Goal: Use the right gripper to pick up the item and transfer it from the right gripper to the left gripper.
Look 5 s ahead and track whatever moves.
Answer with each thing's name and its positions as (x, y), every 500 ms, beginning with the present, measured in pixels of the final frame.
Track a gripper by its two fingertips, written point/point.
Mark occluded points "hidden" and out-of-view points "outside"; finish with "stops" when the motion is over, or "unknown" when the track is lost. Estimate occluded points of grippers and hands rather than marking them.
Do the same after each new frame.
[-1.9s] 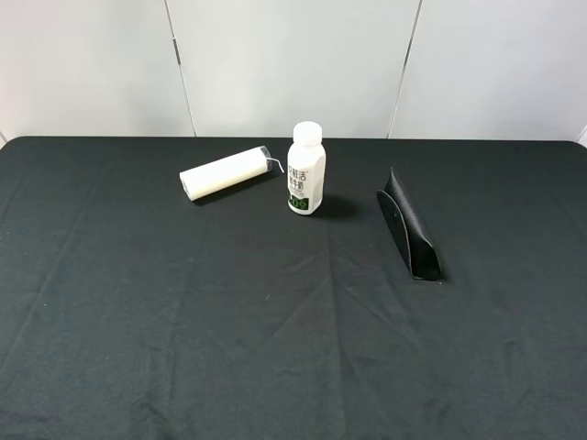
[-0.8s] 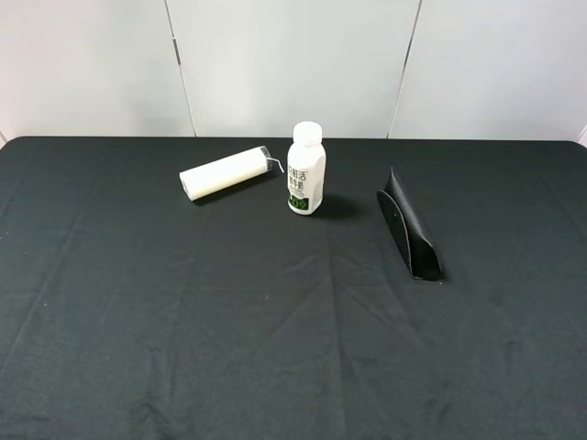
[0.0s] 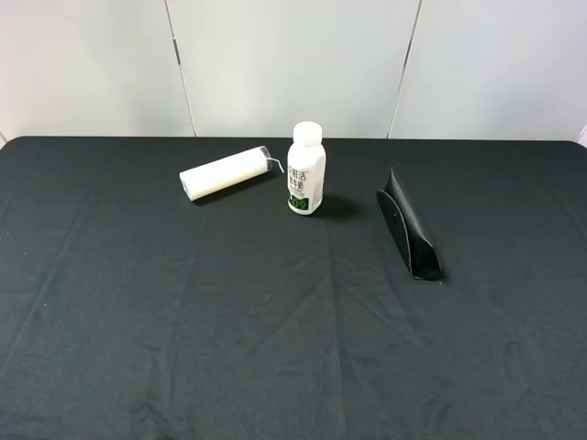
black leather glasses case: (409, 227) (409, 227) (409, 227) (409, 227) (409, 227) (409, 227) (412, 226) (416, 226) (431, 179) (377, 179) (310, 190)
right gripper: outside outside outside (431, 186)/(503, 173) (415, 217)/(481, 202) (399, 247)/(460, 231) (405, 255)/(449, 243) (411, 263)/(437, 254) (430, 221)/(449, 212) (397, 230)/(414, 218) (353, 253)/(368, 234)

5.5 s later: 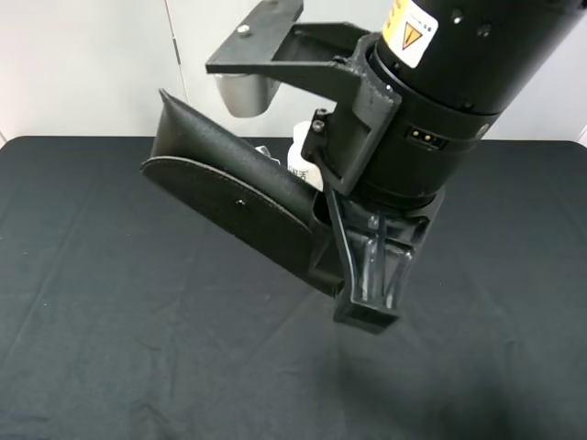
black leather glasses case: (245, 201) (247, 211) (249, 220) (252, 217) (238, 222) (226, 224) (219, 223) (217, 216) (213, 217) stops
left gripper: outside outside outside outside (121, 244)/(80, 159) (176, 246)/(146, 181) (225, 248)/(209, 208) (226, 242)/(216, 213) (225, 235)/(217, 208) stops
right gripper: (312, 274)/(325, 250) (320, 268)/(330, 245) (329, 262)/(335, 239) (334, 262)/(339, 239) (324, 271)/(331, 247) (316, 272)/(324, 247) (311, 270)/(320, 246) (306, 291)/(303, 207) (353, 256)/(351, 141) (461, 192)/(492, 91) outside

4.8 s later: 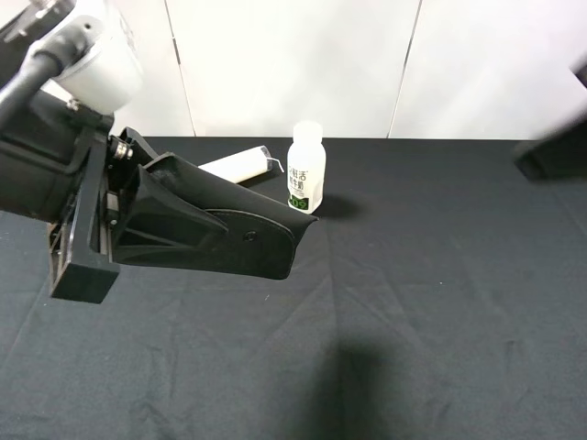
black leather glasses case: (211, 221) (211, 220) (211, 220) (211, 212) (206, 203) (200, 196) (197, 200) (193, 205) (192, 204) (198, 225) (203, 294)
left gripper: (225, 233)/(217, 207) (226, 231)/(218, 205) (226, 231)/(218, 205) (225, 223)/(218, 199) (217, 214)/(212, 193) (210, 207)/(206, 189) (209, 211)/(201, 194) (208, 215)/(196, 200) (209, 214)/(193, 200) (216, 212)/(184, 187) (229, 221)/(162, 170)

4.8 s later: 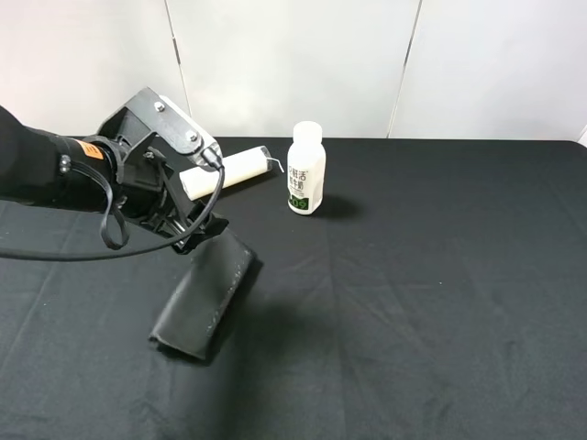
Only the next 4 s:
left gripper: (226, 225)/(160, 173) (237, 215)/(166, 162) (223, 192)/(149, 130) (126, 127)/(57, 31) outside outside outside outside outside

